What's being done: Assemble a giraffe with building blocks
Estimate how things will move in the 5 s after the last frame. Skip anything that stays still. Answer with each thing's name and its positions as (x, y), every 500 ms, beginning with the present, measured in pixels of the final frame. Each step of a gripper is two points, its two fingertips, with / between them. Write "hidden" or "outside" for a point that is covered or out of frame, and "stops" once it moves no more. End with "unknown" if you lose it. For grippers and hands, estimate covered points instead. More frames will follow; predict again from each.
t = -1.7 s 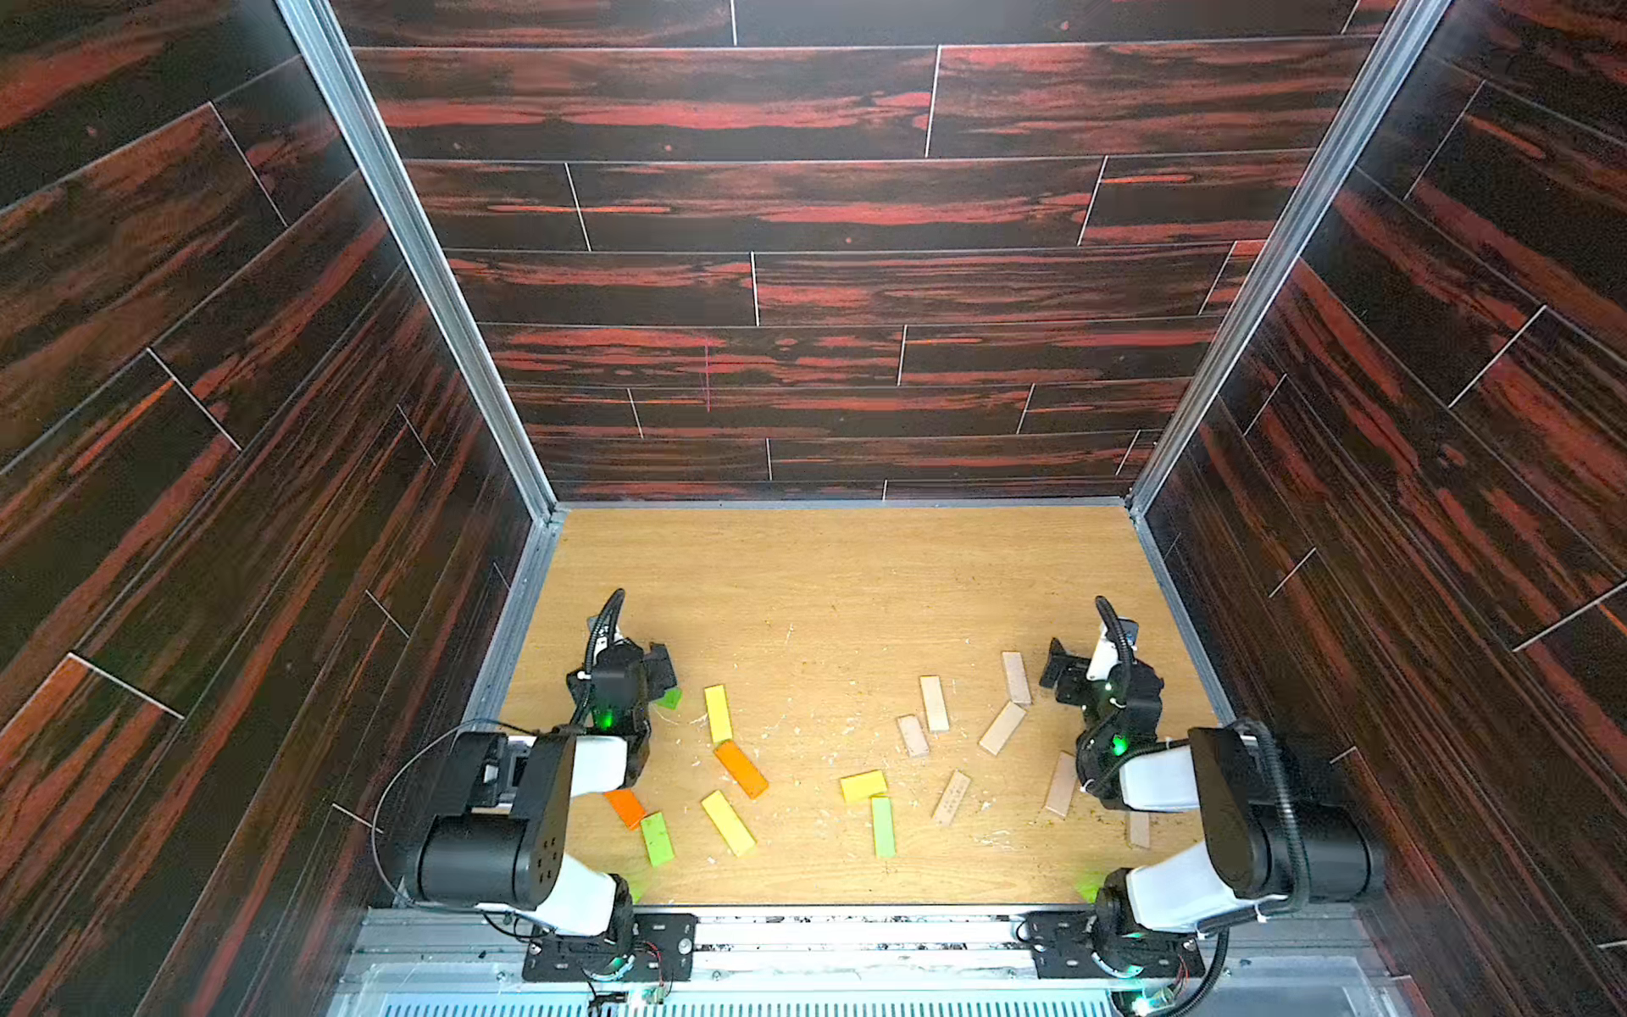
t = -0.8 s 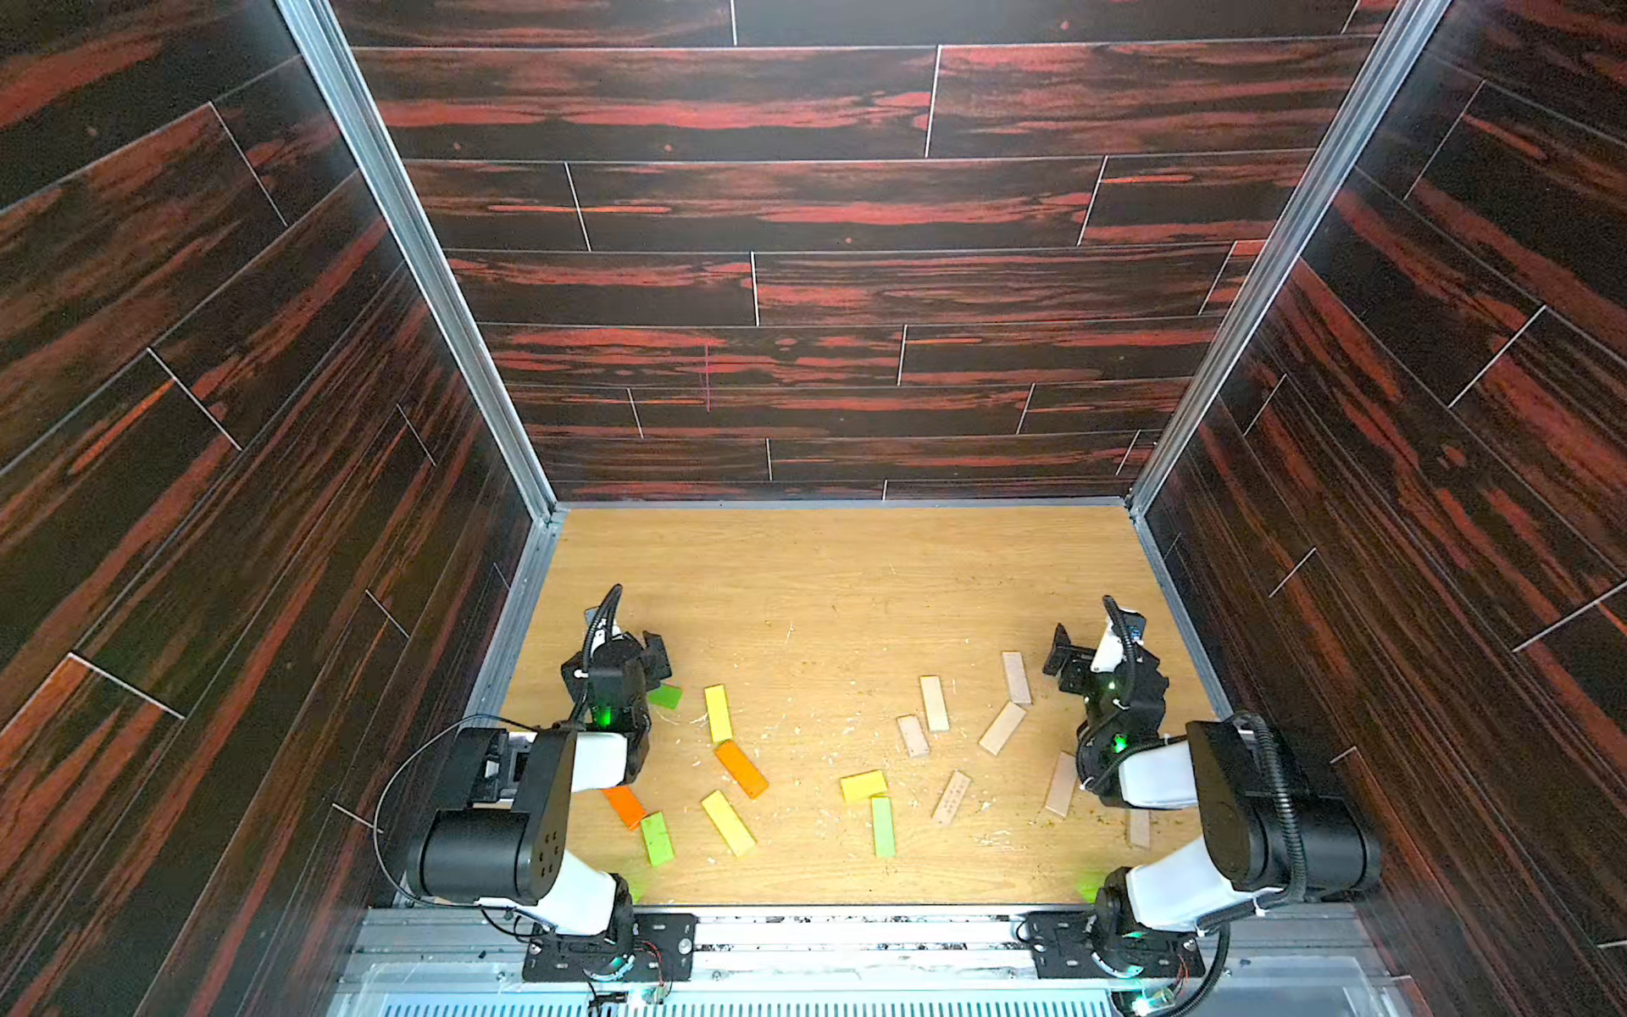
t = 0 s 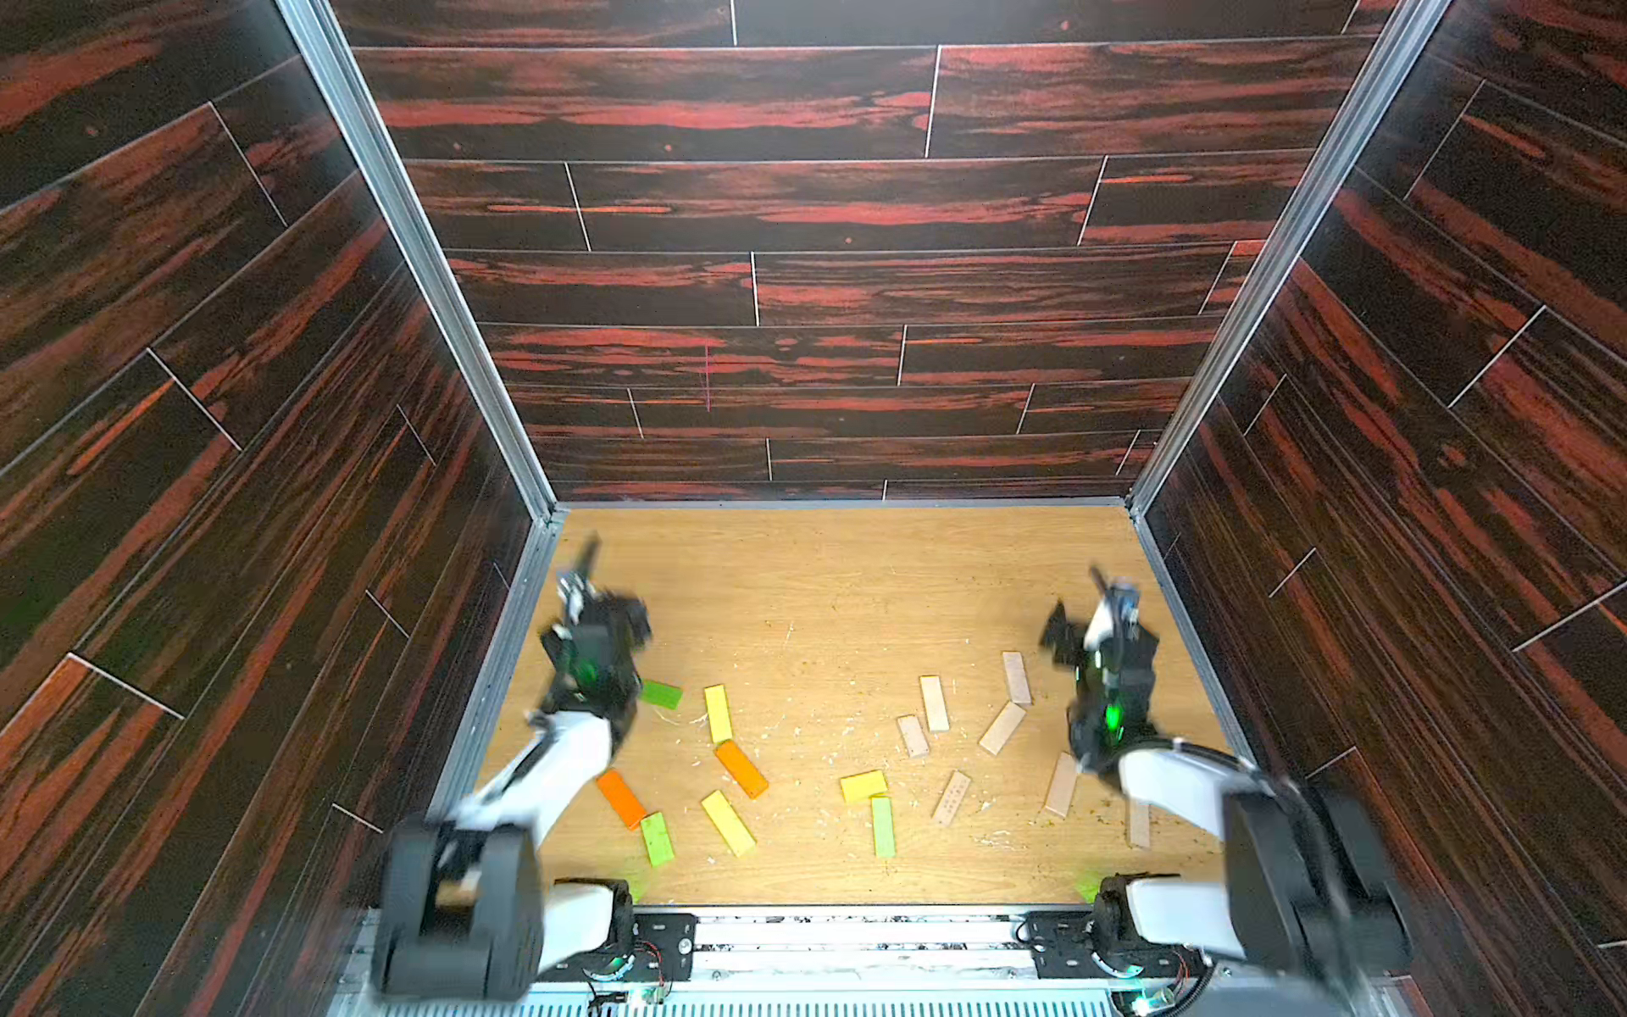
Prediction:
short wooden block: (913, 735) hidden hidden hidden hidden hidden hidden hidden hidden hidden (920, 597)
robot's left gripper: (561, 619)/(617, 597) (599, 627)/(668, 608) (687, 678)/(750, 680) (693, 682)/(755, 684) (702, 685)/(764, 689) (706, 686)/(768, 692) (710, 688)/(771, 696) (747, 678)/(808, 693) (772, 678)/(832, 695) stops
robot's right gripper: (1069, 600)/(1135, 617) (982, 564)/(1034, 610) (909, 675)/(948, 722) (889, 698)/(922, 749) (897, 705)/(926, 757) (904, 715)/(923, 750) (907, 695)/(933, 724) (933, 571)/(970, 576) (921, 589)/(954, 585) (909, 586)/(941, 583) (899, 591)/(946, 590)

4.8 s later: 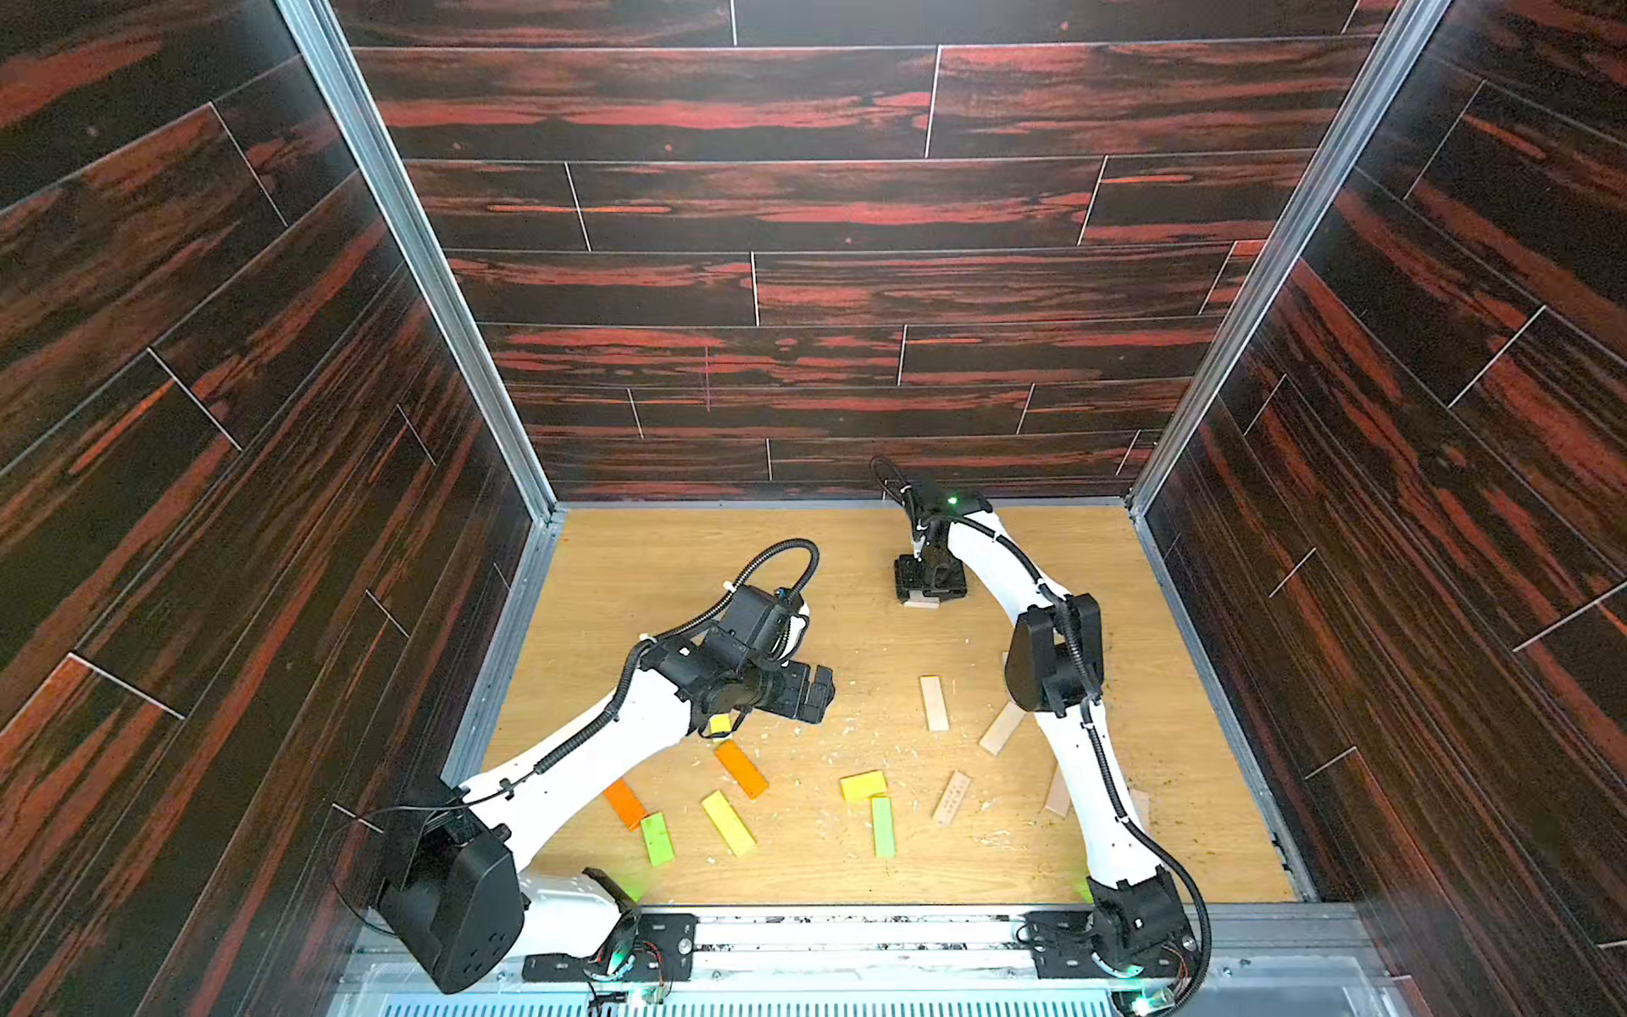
long wooden block: (933, 702) (933, 702) (933, 702) (933, 702) (933, 702) (937, 702) (952, 636) (959, 604) (955, 611) stops
robot's left gripper: (773, 678)/(833, 694) (770, 681)/(830, 697) (782, 696)/(842, 710) (776, 683)/(835, 691) (777, 681)/(836, 689) (778, 682)/(837, 690) (784, 655)/(845, 666) stops
robot's right gripper: (904, 590)/(941, 589) (900, 586)/(954, 584) (902, 677)/(958, 680) (906, 694)/(944, 700) (914, 699)/(956, 705) (924, 715)/(947, 718) (944, 618)/(962, 621) stops

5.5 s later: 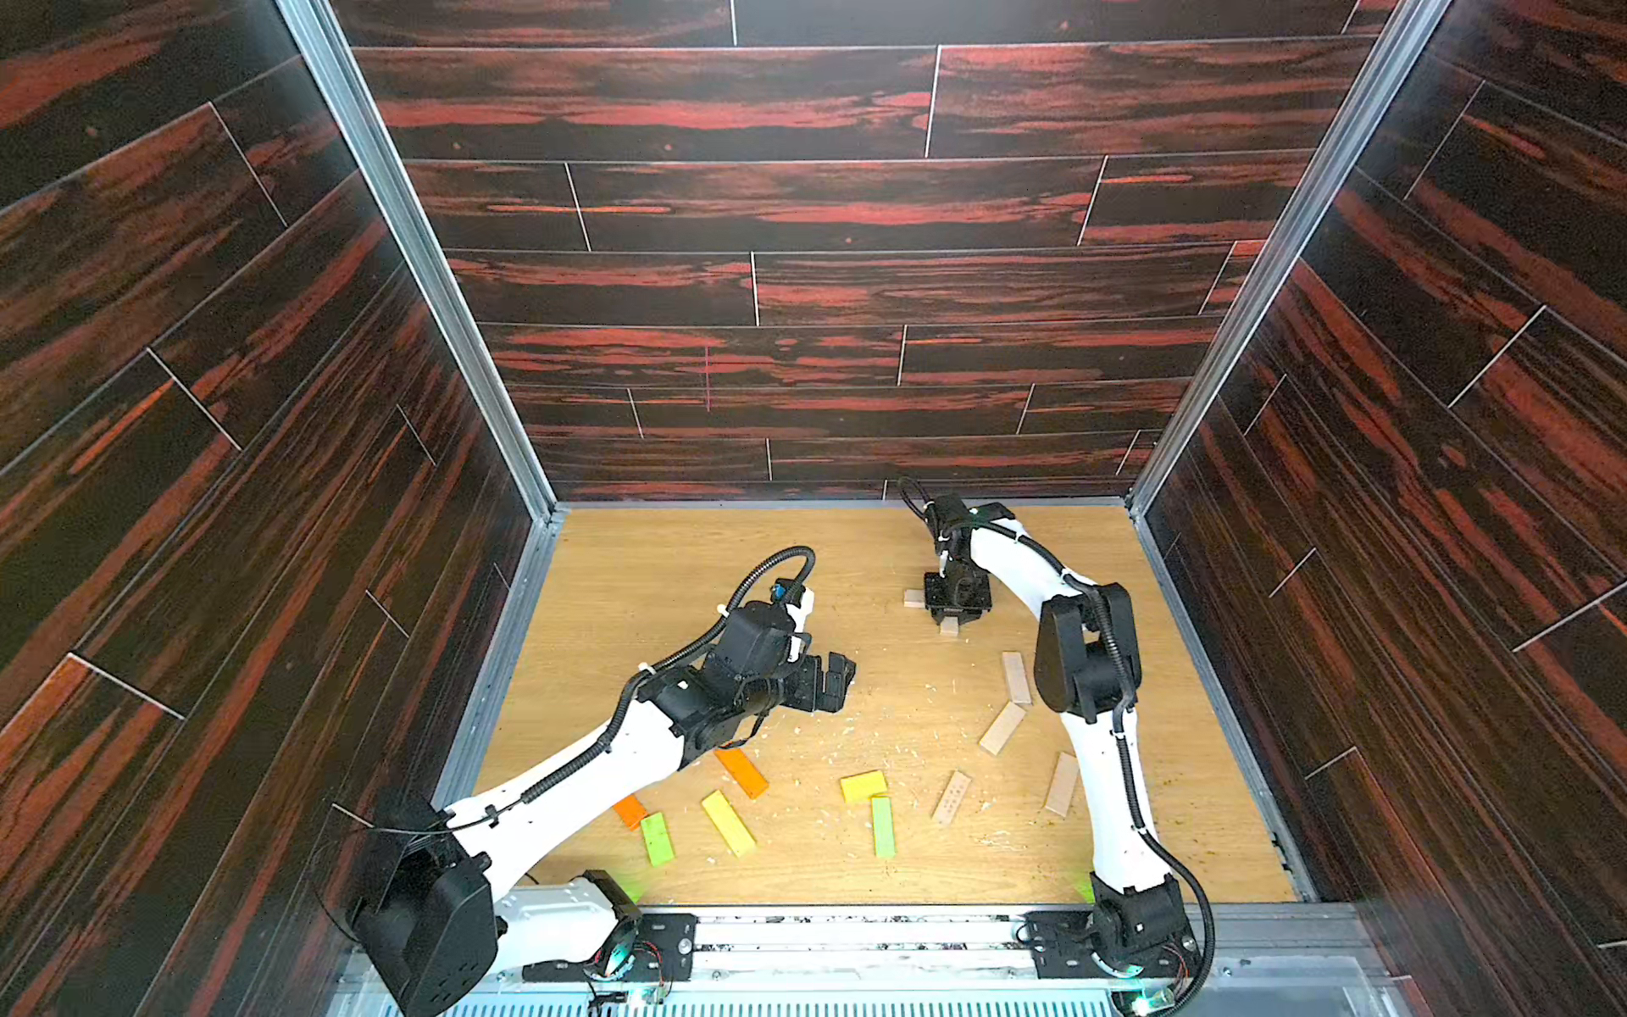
robot's right gripper: (941, 613)/(960, 614) (943, 614)/(961, 613) (934, 604)/(964, 604) (936, 606)/(962, 606) (938, 612)/(958, 611) (937, 611)/(960, 611) (930, 610)/(971, 608) (984, 642)/(1033, 646) (1001, 687)/(1048, 697) (1003, 680)/(1043, 689) (1013, 680)/(1030, 684)

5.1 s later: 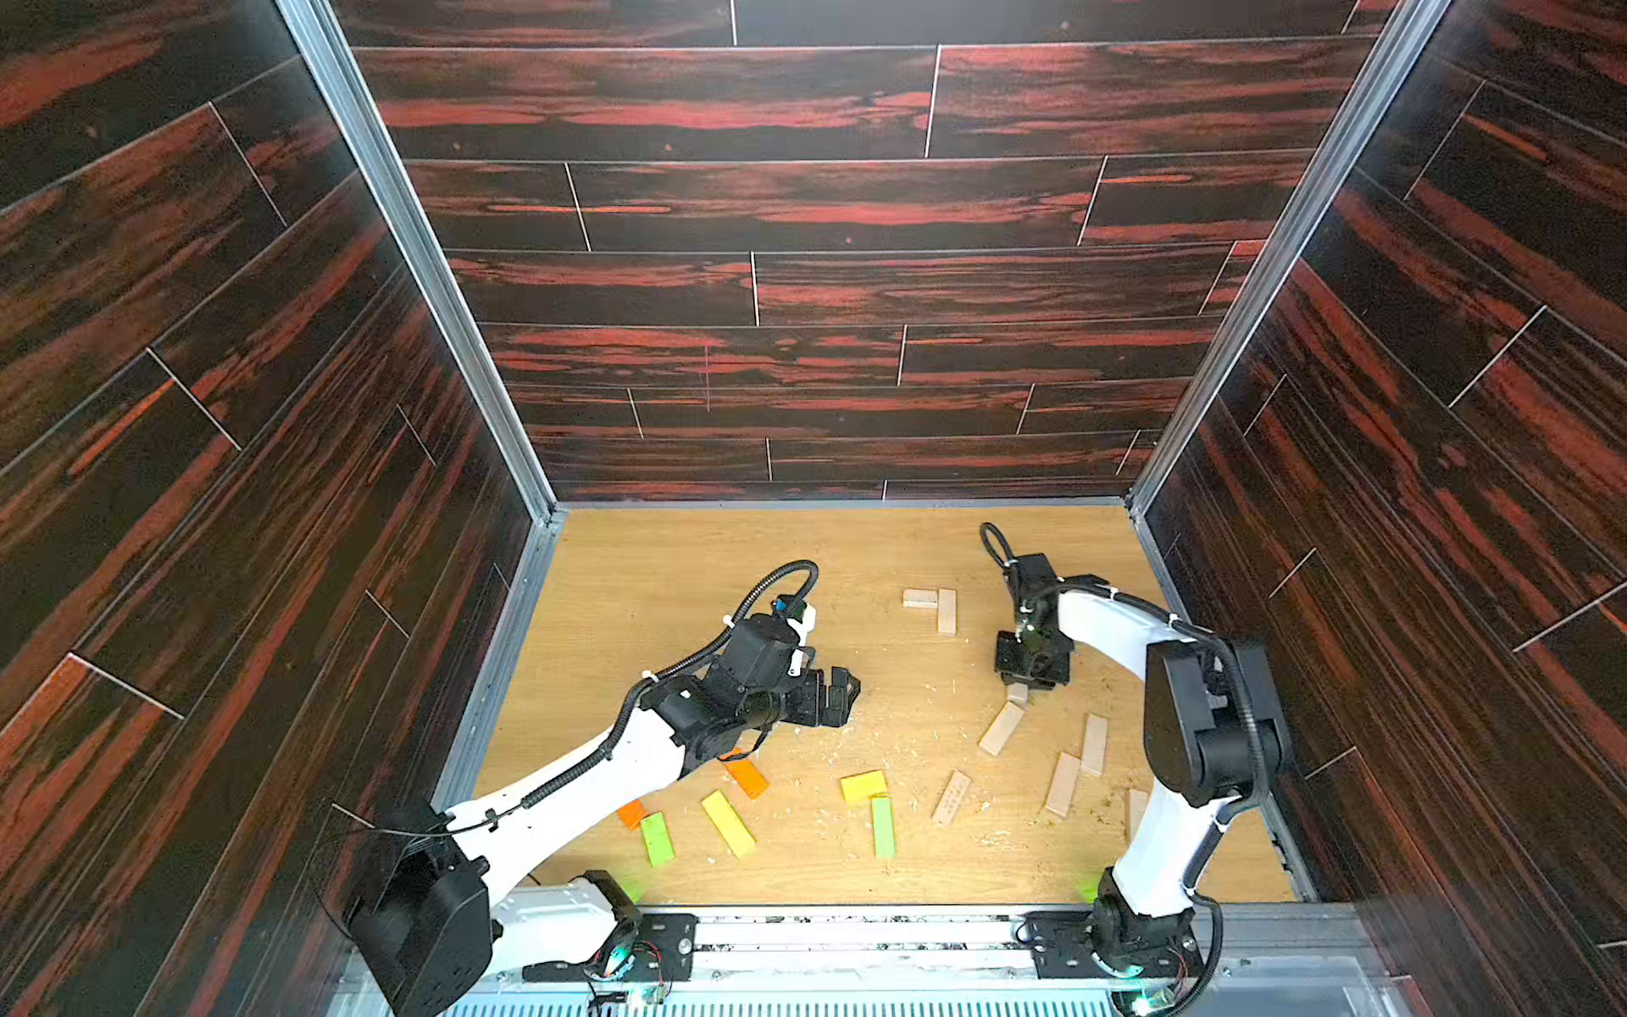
long wooden block: (1019, 679) (953, 664) stops
robot's right gripper: (1012, 677)/(1029, 680) (946, 662)/(964, 664) (937, 673)/(955, 675) (940, 667)/(957, 670) (941, 659)/(958, 661) (939, 658)/(959, 660) (939, 656)/(958, 658) (940, 655)/(960, 657) (938, 653)/(962, 655) (932, 653)/(971, 656) (961, 601)/(1009, 614)

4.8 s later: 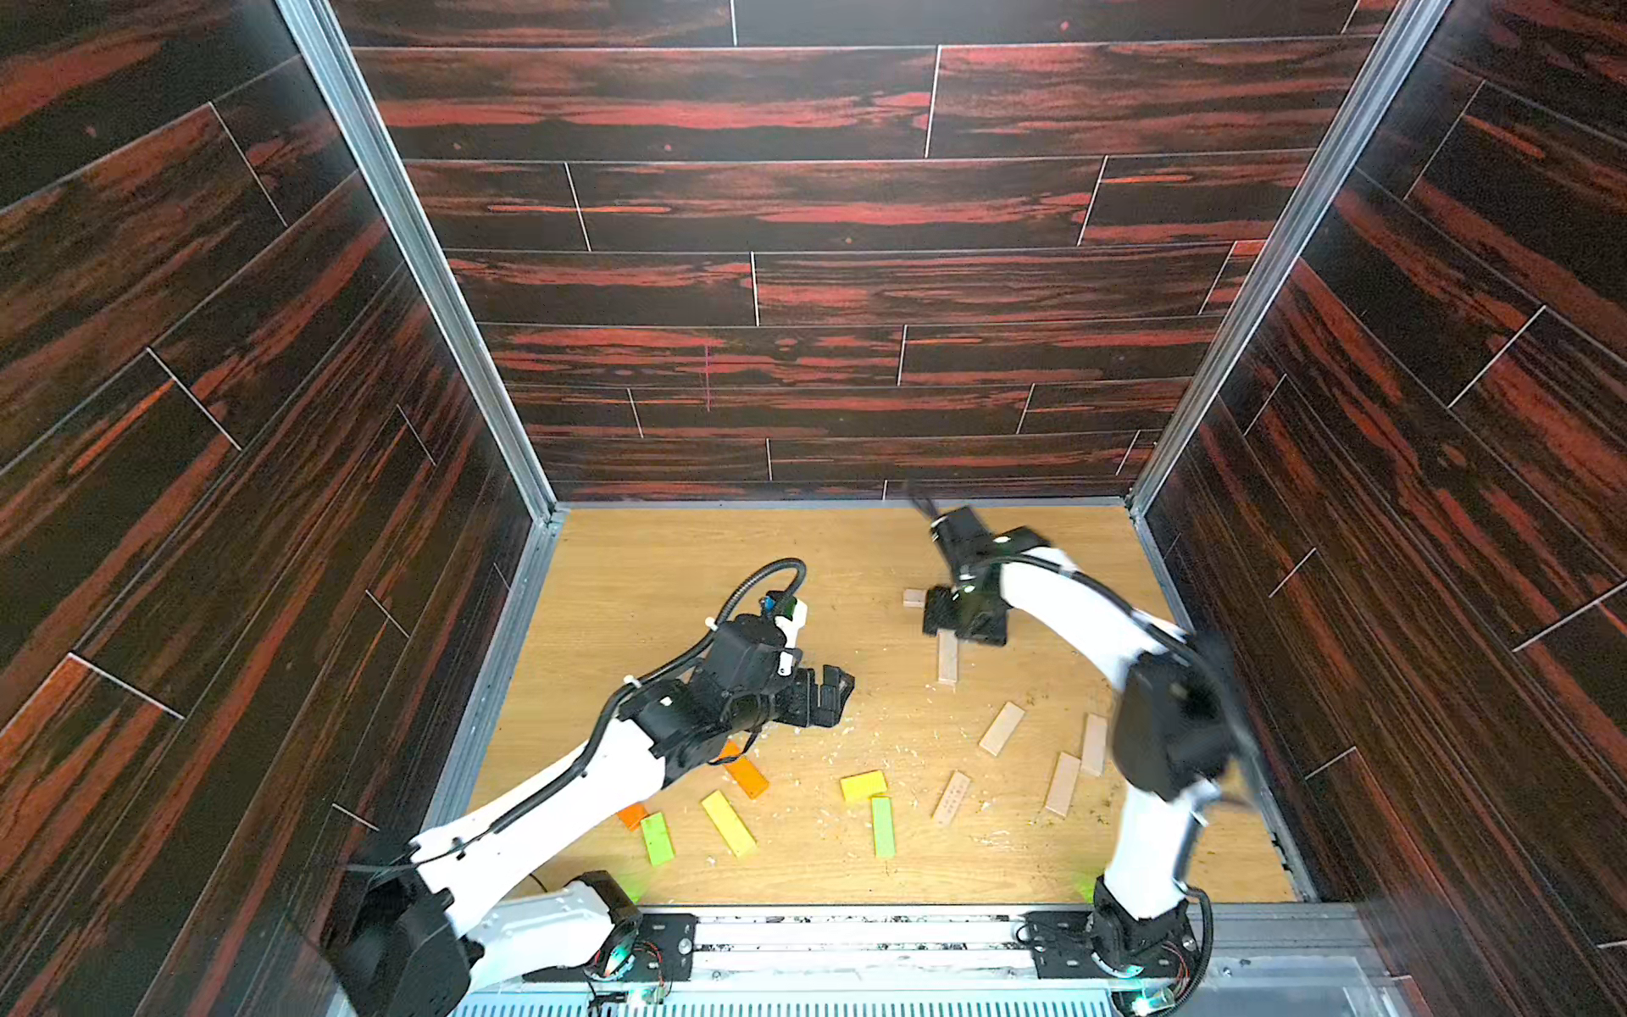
long wooden block: (1002, 727) (1002, 727) (1002, 727) (1002, 727) (976, 719) (949, 713) stops
robot's right gripper: (936, 626)/(980, 633) (987, 667)/(1035, 682) (983, 708)/(1028, 728) (984, 724)/(1021, 742) (965, 718)/(982, 724) (942, 721)/(959, 725) stops

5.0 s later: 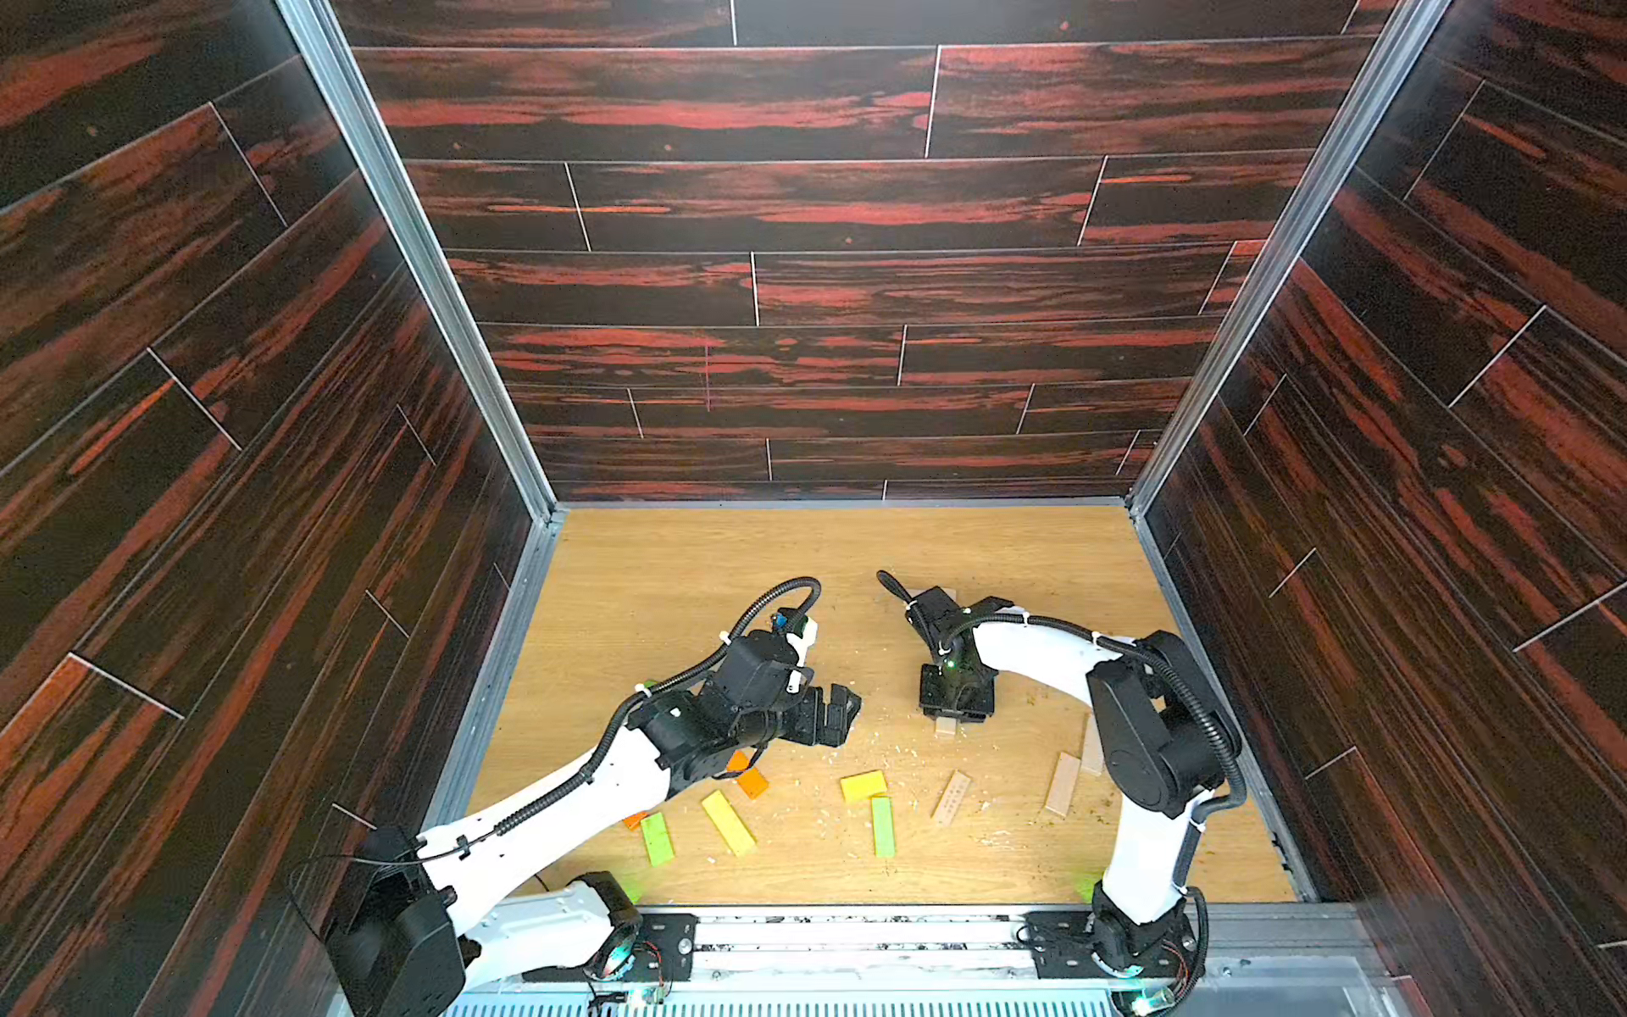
long wooden block: (1060, 783) (1060, 783) (1060, 783) (1060, 783) (1060, 783) (1060, 783) (1043, 751) (1019, 732) (1004, 728) (991, 725) (985, 725)
robot's left gripper: (799, 691)/(859, 704) (798, 691)/(859, 704) (792, 694)/(853, 707) (832, 731)/(891, 754) (846, 735)/(904, 759) (847, 745)/(901, 770) (840, 744)/(893, 772) (821, 717)/(878, 753) stops
robot's right gripper: (937, 711)/(963, 714) (929, 707)/(971, 713) (985, 644)/(1030, 667) (1040, 736)/(1080, 769) (1041, 751)/(1081, 784) (1044, 770)/(1076, 796) (1036, 765)/(1050, 780) (1018, 720)/(1026, 738) (1007, 717)/(1010, 735) (992, 716)/(995, 734) (985, 714)/(987, 737)

